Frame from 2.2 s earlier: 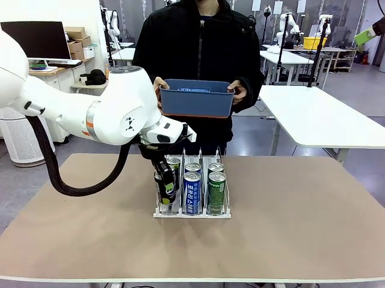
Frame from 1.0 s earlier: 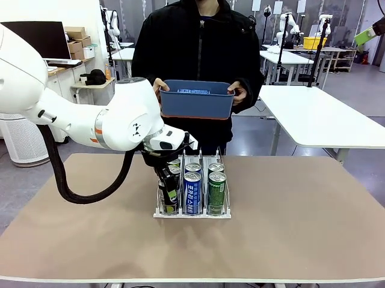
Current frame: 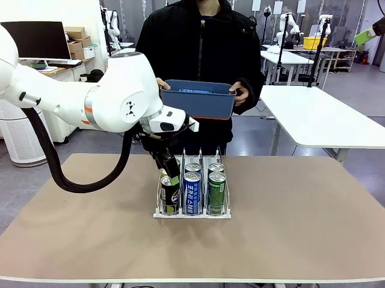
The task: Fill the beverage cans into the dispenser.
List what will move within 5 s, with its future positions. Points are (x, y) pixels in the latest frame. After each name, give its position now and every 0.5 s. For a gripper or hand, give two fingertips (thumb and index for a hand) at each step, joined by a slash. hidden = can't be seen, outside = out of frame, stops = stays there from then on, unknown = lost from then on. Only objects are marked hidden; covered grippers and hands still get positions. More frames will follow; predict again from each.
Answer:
blue Pocari Sweat can: (195, 96) (195, 96) (196, 96) (195, 95) (192, 94) (195, 93) (197, 93) (197, 94) (194, 92) (190, 75) (185, 53)
blue plastic bin: (198, 100) (198, 100) (198, 99) (197, 99) (196, 96) (198, 91) stops
hand on the left: (170, 88)/(161, 100) (170, 89)/(161, 100) (170, 88)/(161, 101) (169, 88)/(161, 106) (167, 85)/(159, 104) (171, 76)/(166, 81) (179, 75)/(175, 75) (189, 80)/(184, 83) (190, 79)/(185, 83) (185, 67)/(183, 72) (179, 51)/(180, 58)
hand on the right: (230, 90)/(235, 98) (230, 89)/(235, 98) (230, 88)/(235, 97) (230, 88)/(235, 98) (226, 84)/(231, 107) (227, 80)/(232, 106) stops
robot's left gripper: (175, 183)/(163, 167) (175, 183)/(163, 168) (174, 181)/(163, 165) (130, 135)/(128, 121) (83, 72)/(80, 60) (75, 42)/(70, 30) (76, 39)/(67, 28) stops

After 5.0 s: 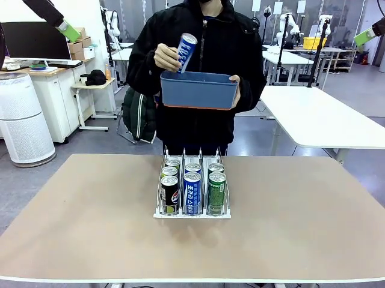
blue Pocari Sweat can: (185, 53) (144, 58) (129, 69) (126, 75) (125, 78) (120, 82) (118, 84) (115, 83) stops
hand on the left: (179, 51)/(180, 58) (154, 57)/(133, 63) (143, 69)/(116, 73) (140, 74)/(113, 78) (139, 76)/(112, 82) (135, 80)/(107, 85) (133, 81)/(104, 86) (131, 81)/(103, 86) stops
hand on the right: (230, 79)/(234, 104) (229, 79)/(233, 105) (221, 80)/(226, 105) (222, 82)/(228, 107) stops
robot's left gripper: (76, 38)/(68, 27) (76, 38)/(68, 27) (76, 38)/(68, 27) (76, 38)/(68, 27) (76, 38)/(68, 27) (76, 38)/(68, 27) (78, 39)/(69, 28) (95, 57)/(85, 46) (99, 67)/(91, 54) (107, 70)/(98, 60) (110, 79)/(102, 70)

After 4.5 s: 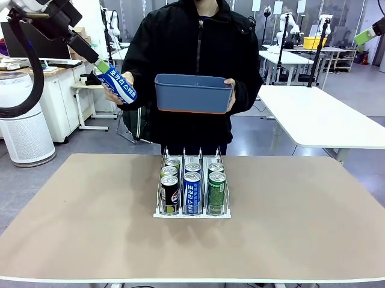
hand on the left: (131, 80)/(103, 85) (130, 79)/(102, 85) (129, 78)/(102, 84) (131, 79)/(103, 85) (133, 80)/(105, 87) (133, 80)/(106, 87) (132, 79)/(105, 87) (132, 79)/(105, 86) (132, 79)/(105, 86) (134, 76)/(108, 90) (138, 68)/(116, 97)
robot's left gripper: (107, 70)/(98, 60) (110, 79)/(102, 70) (114, 79)/(106, 71) (113, 81)/(106, 74) stops

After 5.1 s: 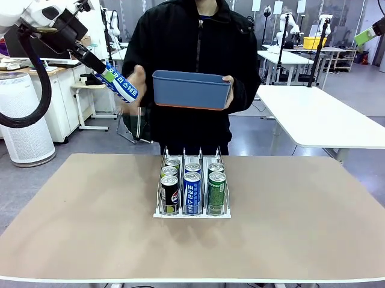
blue Pocari Sweat can: (116, 82) (116, 82) (116, 82) (117, 82) (128, 107) (138, 131) (144, 145) (147, 149) (168, 171) (184, 189) (187, 192)
blue plastic bin: (191, 90) (194, 95) (191, 92) (192, 92) (195, 92) (197, 92) stops
hand on the left: (138, 67)/(118, 99) (155, 79)/(158, 108) (152, 77)/(155, 107) (154, 77)/(156, 106) (157, 77)/(159, 106) (159, 77)/(162, 106) (161, 78)/(164, 106) (162, 78)/(165, 106) outside outside outside
hand on the right: (223, 79)/(227, 105) (225, 83)/(230, 109) (222, 79)/(227, 106) (223, 78)/(229, 105) (225, 78)/(231, 105) (228, 78)/(233, 105) stops
robot's left gripper: (114, 79)/(108, 75) (114, 79)/(108, 75) (114, 79)/(108, 75) (114, 80)/(108, 75) (119, 88)/(112, 84) (135, 126)/(128, 119) (143, 142)/(137, 133) (144, 145)/(138, 136) (171, 168)/(164, 156) (186, 191)/(181, 177) (188, 197)/(185, 182)

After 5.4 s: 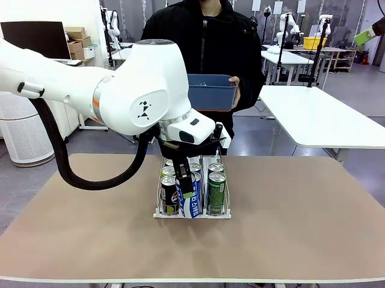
blue Pocari Sweat can: (188, 196) (190, 194) (192, 192) (192, 190) (193, 188) (193, 190) stops
blue Pocari Sweat can: (192, 193) (192, 192) (193, 190) (194, 187) (195, 183) stops
blue Pocari Sweat can: (192, 183) (192, 182) (192, 181) (192, 177) (192, 174) stops
robot's left gripper: (188, 197)/(185, 183) (191, 198)/(188, 184) (189, 192)/(186, 178) (190, 188)/(186, 175) (194, 185)/(189, 173) (197, 192)/(192, 180) (196, 195)/(191, 183) (197, 196)/(189, 178) (199, 179)/(187, 160) stops

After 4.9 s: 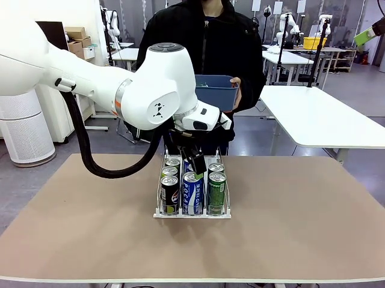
green soda can: (201, 91) (201, 91) hidden hidden hidden hidden hidden hidden hidden (205, 67) (233, 37)
hand on the right: (230, 80)/(235, 106) (230, 81)/(235, 107) (223, 79)/(219, 93) (215, 77)/(204, 79) (213, 83)/(201, 85) (211, 84)/(200, 86) (211, 85)/(201, 87) (212, 83)/(204, 87) (212, 76)/(207, 84) (217, 63)/(210, 75) (240, 44)/(230, 50)
robot's left gripper: (199, 178)/(188, 158) (199, 177)/(188, 158) (199, 177)/(188, 158) (192, 163)/(184, 144) (119, 96)/(123, 78) (79, 45)/(74, 31) (75, 39)/(60, 26) stops

